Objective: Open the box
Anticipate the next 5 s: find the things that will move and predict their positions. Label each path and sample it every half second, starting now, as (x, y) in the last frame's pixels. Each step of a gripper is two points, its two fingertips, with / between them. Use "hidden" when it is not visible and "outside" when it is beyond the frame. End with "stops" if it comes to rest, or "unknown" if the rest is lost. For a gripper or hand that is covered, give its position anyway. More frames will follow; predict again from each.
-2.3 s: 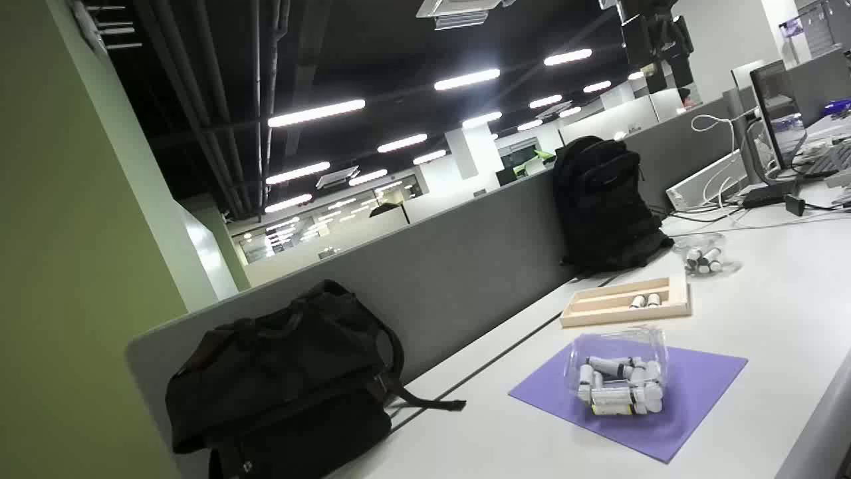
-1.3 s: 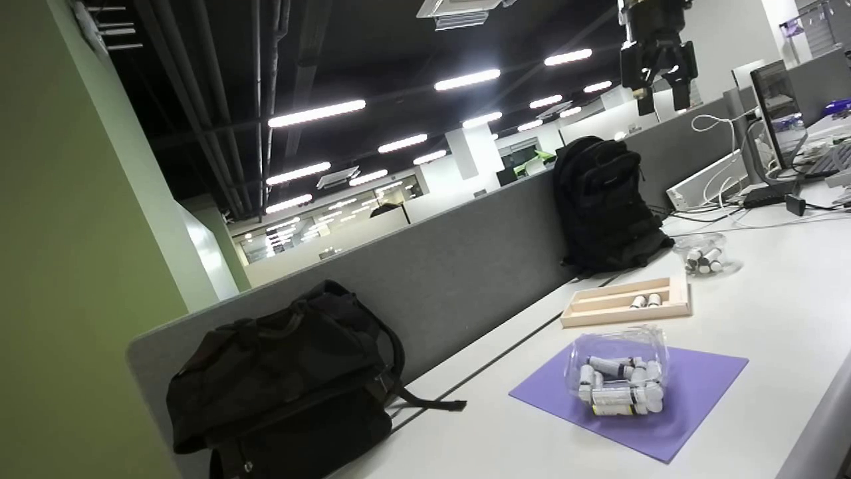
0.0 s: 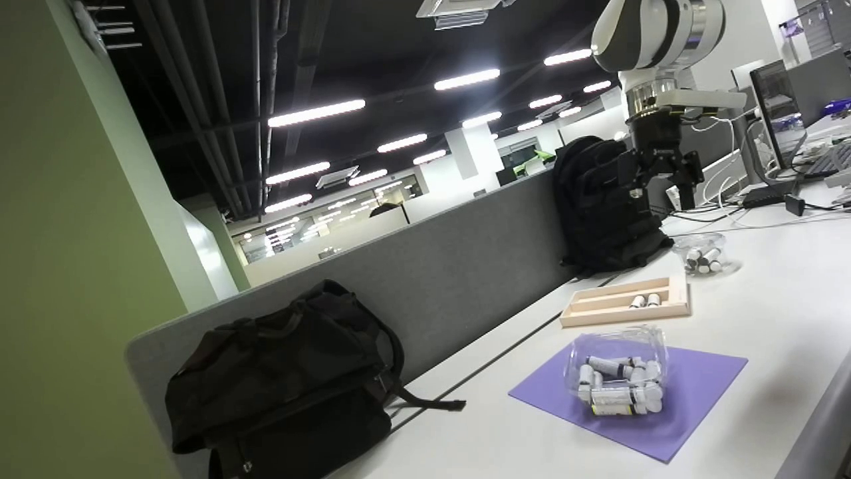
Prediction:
gripper: (686, 209)/(646, 211) (645, 234)/(604, 226) (619, 280)/(584, 268) (631, 303)/(596, 293) (639, 307)/(603, 298) (657, 318)/(620, 308) (660, 324)/(623, 311) (654, 324)/(620, 305) (655, 322)/(621, 301) (656, 323)/(623, 301) (658, 328)/(624, 307)

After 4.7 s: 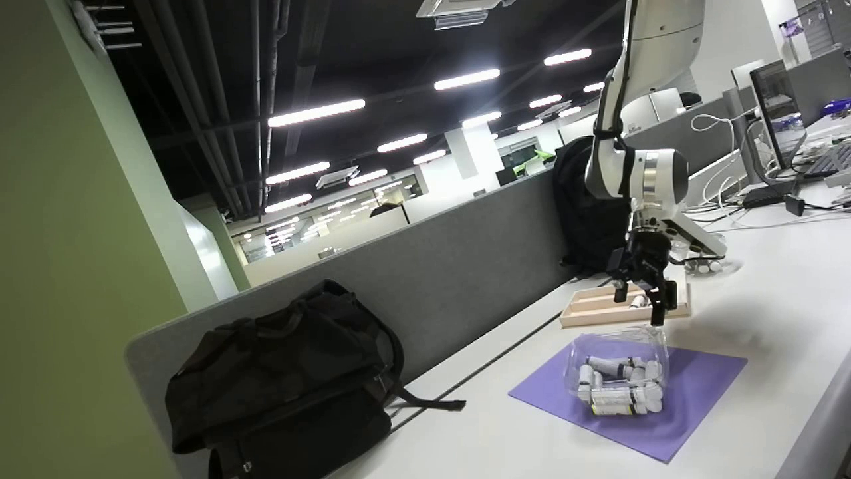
clear plastic box lid: (617, 349) (617, 349) (613, 346) (608, 342) (602, 338) (595, 333) (585, 330) (574, 326) (566, 324) (559, 324) (547, 325)
gripper: (657, 325)/(624, 304) (656, 329)/(622, 308) (645, 327)/(612, 302) (634, 319)/(602, 289) (618, 313)/(589, 281) (602, 312)/(575, 278) (593, 309)/(568, 272) (585, 304)/(562, 265) (575, 296)/(555, 257) (570, 295)/(551, 257) (564, 305)/(545, 268)

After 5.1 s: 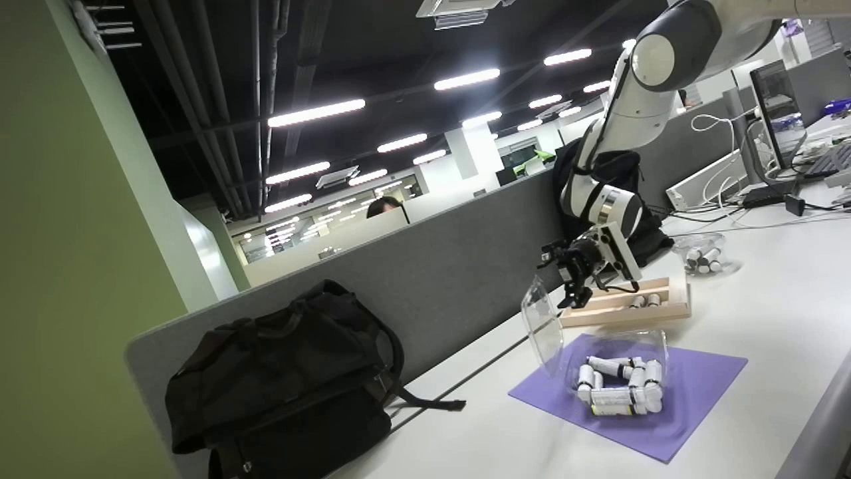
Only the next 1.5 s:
clear plastic box lid: (543, 326) (530, 374) (532, 391) (532, 390)
gripper: (561, 308)/(543, 271) (553, 318)/(534, 281) (532, 316)/(507, 288) (528, 295)/(497, 279)

